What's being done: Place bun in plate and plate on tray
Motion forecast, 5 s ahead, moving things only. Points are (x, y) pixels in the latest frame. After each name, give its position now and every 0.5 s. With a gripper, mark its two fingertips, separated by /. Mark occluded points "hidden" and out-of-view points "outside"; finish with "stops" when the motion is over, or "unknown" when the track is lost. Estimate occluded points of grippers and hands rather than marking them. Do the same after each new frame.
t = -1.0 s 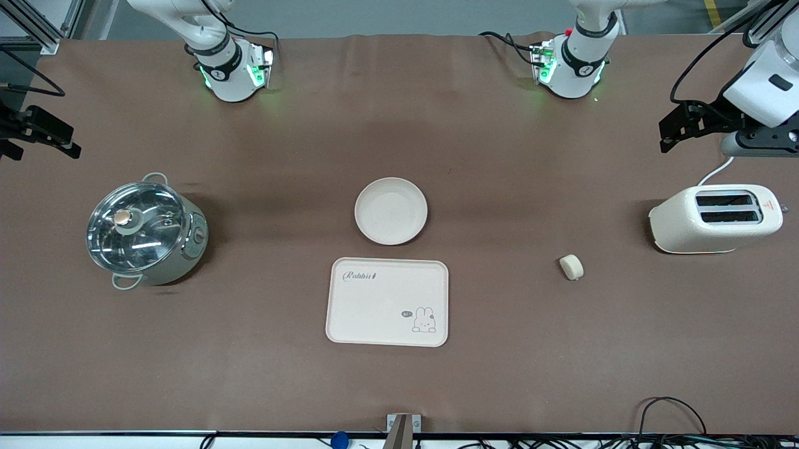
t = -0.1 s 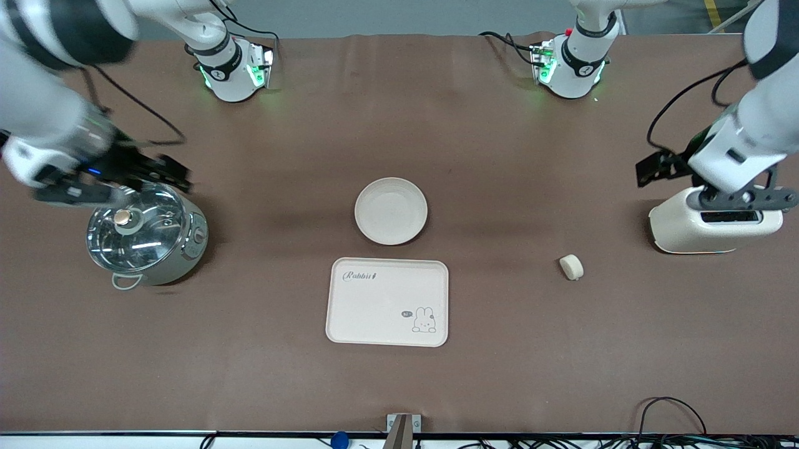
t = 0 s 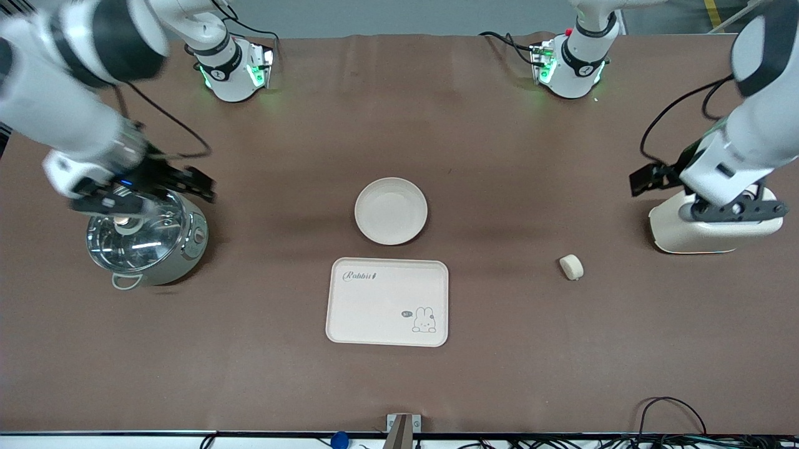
small white bun: (571, 267) (571, 267) (571, 267) (571, 267) (556, 265) (502, 247) hidden hidden hidden hidden (394, 257)
round cream plate: (391, 211) (391, 211) (391, 211) (391, 211) (391, 211) (391, 211) (390, 212) (390, 215) (389, 226) (388, 244) (387, 262)
robot's left gripper: (634, 193)/(682, 192) (582, 235)/(619, 228) (556, 262)/(586, 253) (561, 270)/(584, 264) (561, 273)/(570, 270) (498, 255)/(508, 251) (421, 223)/(430, 217) (393, 215)/(403, 208) (390, 228)/(411, 211) (440, 249)/(468, 225) (538, 258)/(576, 240)
robot's right gripper: (172, 198)/(213, 200) (293, 234)/(327, 235) (323, 222)/(355, 221) (330, 216)/(361, 214) (335, 218)/(365, 216) (336, 218)/(366, 216) (340, 220)/(368, 218) (351, 220)/(363, 220) (358, 220)/(359, 220) (352, 224)/(354, 224) (348, 257)/(350, 257)

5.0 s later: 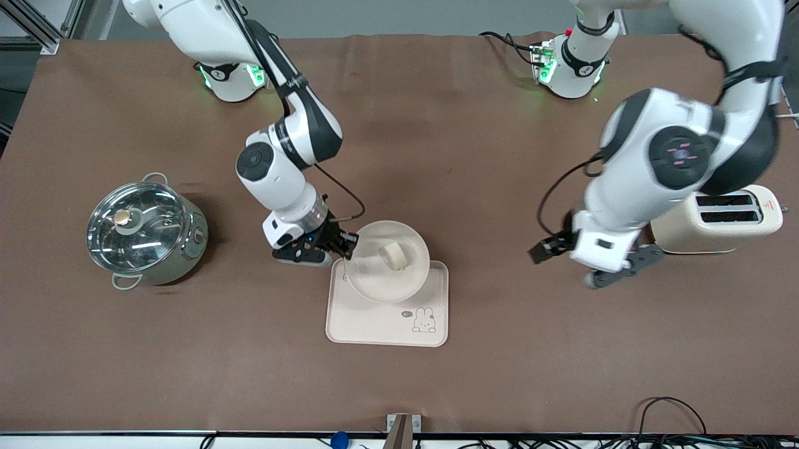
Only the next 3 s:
small white bun: (395, 256) (389, 287) (387, 295) stops
round cream plate: (387, 261) (381, 293) (380, 300) stops
robot's left gripper: (537, 258)/(574, 240) (636, 221)/(687, 213) (669, 176)/(727, 174) (669, 151)/(725, 150) (659, 150)/(715, 150) (649, 146)/(704, 148) (655, 143)/(710, 144)
robot's right gripper: (348, 257)/(350, 257) (341, 290)/(342, 290) (344, 294)/(347, 294) (330, 292)/(353, 297) (248, 280)/(281, 285) (122, 238)/(158, 242) (30, 192)/(77, 195)

